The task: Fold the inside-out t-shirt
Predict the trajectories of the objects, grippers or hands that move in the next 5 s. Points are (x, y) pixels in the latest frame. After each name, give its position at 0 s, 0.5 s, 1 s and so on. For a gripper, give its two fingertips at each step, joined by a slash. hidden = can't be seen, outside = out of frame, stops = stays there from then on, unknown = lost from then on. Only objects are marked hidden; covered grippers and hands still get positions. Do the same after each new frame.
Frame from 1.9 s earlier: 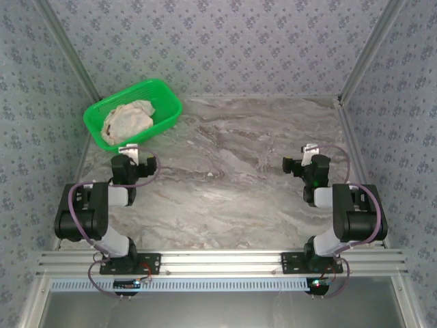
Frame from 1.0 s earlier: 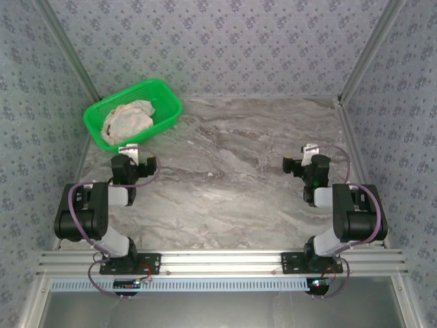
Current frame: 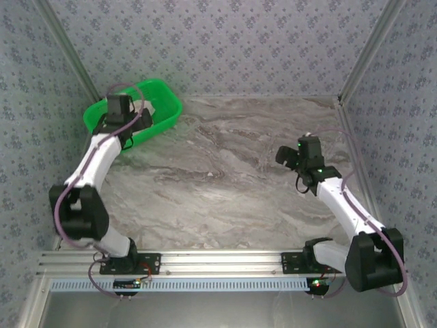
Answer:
peach printed t-shirt: (128, 122) (128, 122) (135, 119) (193, 147) (230, 166) (230, 166) (230, 166) (226, 169) (222, 173) (218, 176) (216, 177)
robot's left gripper: (119, 124)/(143, 116) (128, 121)/(147, 115) (142, 120)/(143, 120) (162, 78)/(174, 78) (178, 163)/(197, 168) (180, 176)/(198, 176) (204, 164)/(213, 164) (212, 124)/(212, 124) (138, 118)/(139, 118) (206, 109)/(206, 109) (174, 94)/(174, 94)
robot's right gripper: (283, 153)/(305, 162) (263, 159)/(286, 164) (263, 158)/(286, 162) (274, 147)/(298, 153) (270, 155)/(293, 160) (245, 163)/(261, 163) (256, 182)/(256, 182) (264, 143)/(265, 143) (198, 191)/(199, 190) (280, 127)/(281, 127) (219, 164)/(220, 163)

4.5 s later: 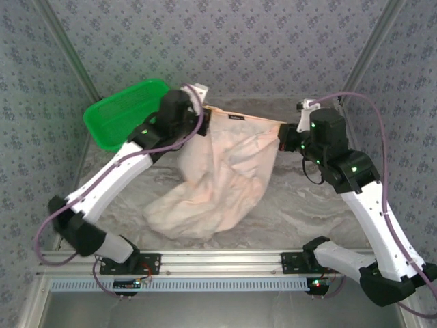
peach printed t-shirt: (218, 176) (216, 177) (213, 177) (213, 180) (227, 189) (238, 197) (238, 196) (238, 184) (243, 149) (256, 160) (265, 153)
robot's left gripper: (207, 109)/(207, 109) (172, 94)/(172, 94) (116, 95)/(116, 95) (228, 109)/(242, 117) (214, 125)/(232, 132) (152, 197)/(171, 194) (148, 208)/(160, 202) (161, 170)/(162, 170) (168, 133)/(169, 133) (175, 117)/(175, 117) (174, 109)/(175, 109)
robot's right gripper: (281, 127)/(282, 127) (217, 165)/(218, 165) (185, 156)/(185, 155) (291, 163)/(291, 164) (282, 163)/(293, 167) (237, 142)/(250, 141) (234, 141)/(237, 141) (267, 119)/(267, 119) (330, 102)/(331, 102) (360, 88)/(361, 88) (318, 70)/(319, 70)

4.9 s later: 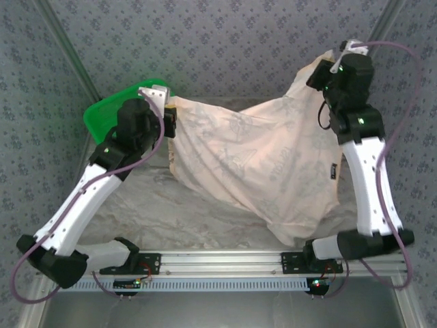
peach printed t-shirt: (265, 154) (263, 146) (261, 138) (259, 130) (258, 159) (252, 167) (241, 173) (239, 174) (240, 173) (242, 169) (242, 169)
robot's left gripper: (173, 108)/(173, 108) (168, 115)/(169, 115) (171, 105)/(172, 105) (169, 114)/(170, 115) (170, 127)/(170, 127) (169, 113)/(175, 113) (168, 127)/(185, 125) (162, 195)/(177, 192) (156, 202)/(156, 202) (161, 201)/(172, 198) (164, 203)/(175, 201)
robot's right gripper: (325, 63)/(325, 64) (348, 75)/(348, 75) (350, 71)/(350, 71) (345, 78)/(345, 78) (380, 96)/(381, 96) (311, 72)/(314, 73) (286, 112)/(299, 118) (285, 178)/(297, 184) (293, 167)/(301, 173) (288, 171)/(299, 179) (282, 218)/(293, 228)

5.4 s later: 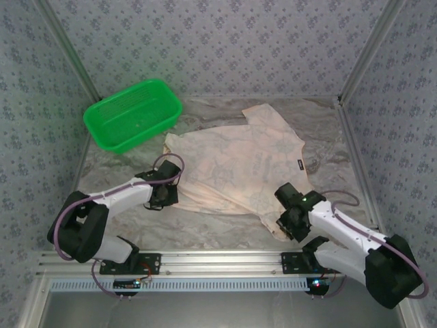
peach printed t-shirt: (242, 169) (248, 168) (254, 167) (261, 167) (262, 165) (253, 161) (249, 159) stops
robot's left gripper: (168, 200)/(168, 200) (164, 202)/(164, 202) (216, 224)/(221, 224) (234, 198)/(247, 202) (199, 188)/(210, 192) (229, 212)/(244, 218) (236, 200)/(251, 210) (253, 215)/(252, 231) (255, 219)/(255, 224) (259, 218)/(259, 229) (255, 219)/(256, 229)
robot's right gripper: (287, 233)/(288, 235) (293, 220)/(294, 220) (329, 194)/(329, 194) (322, 158)/(335, 170) (285, 144)/(300, 152) (244, 122)/(259, 126) (270, 129)/(285, 138) (281, 199)/(291, 208) (272, 220)/(278, 224) (270, 217)/(278, 222) (275, 221)/(275, 222)

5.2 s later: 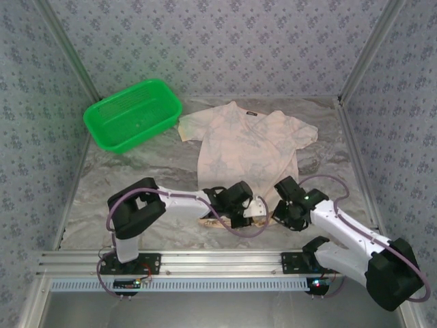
robot's left gripper: (253, 218)/(253, 218) (255, 202)/(255, 202) (242, 187)/(244, 188) (243, 192)/(247, 202) (237, 192)/(237, 192) (241, 184)/(241, 184) (239, 173)/(239, 173) (239, 172)/(239, 172) (244, 167)/(244, 167) (244, 165)/(244, 165) (241, 160)/(241, 160)
robot's right gripper: (280, 221)/(281, 221) (262, 213)/(271, 216) (262, 213)/(272, 217) (261, 209)/(271, 212) (252, 206)/(264, 210) (230, 209)/(241, 203) (226, 202)/(238, 195) (227, 205)/(230, 203) (230, 213)/(237, 205) (237, 197)/(254, 192) (236, 186)/(251, 183)

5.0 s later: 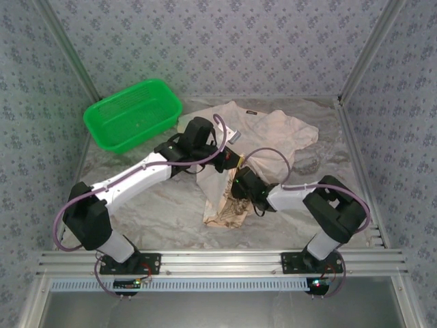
peach printed t-shirt: (246, 156) (235, 171) (231, 183) (231, 192) (232, 186) (235, 182) (236, 182) (229, 172) (232, 176) (233, 178) (228, 167)
robot's left gripper: (241, 160)/(241, 160) (211, 141)/(211, 141) (169, 195)/(175, 193) (208, 164)/(220, 166) (210, 166)/(210, 166) (187, 199)/(194, 196) (210, 175)/(223, 181) (207, 164)/(208, 164) (192, 186)/(200, 182) (209, 166)/(221, 169) (217, 154)/(218, 154)
robot's right gripper: (236, 186)/(251, 183) (236, 182)/(236, 182) (253, 156)/(253, 155) (254, 166)/(254, 165) (272, 162)/(273, 162) (280, 176)/(291, 175) (242, 186)/(253, 178) (258, 163)/(258, 163) (266, 181)/(276, 181) (248, 171)/(258, 168) (246, 167)/(246, 167)

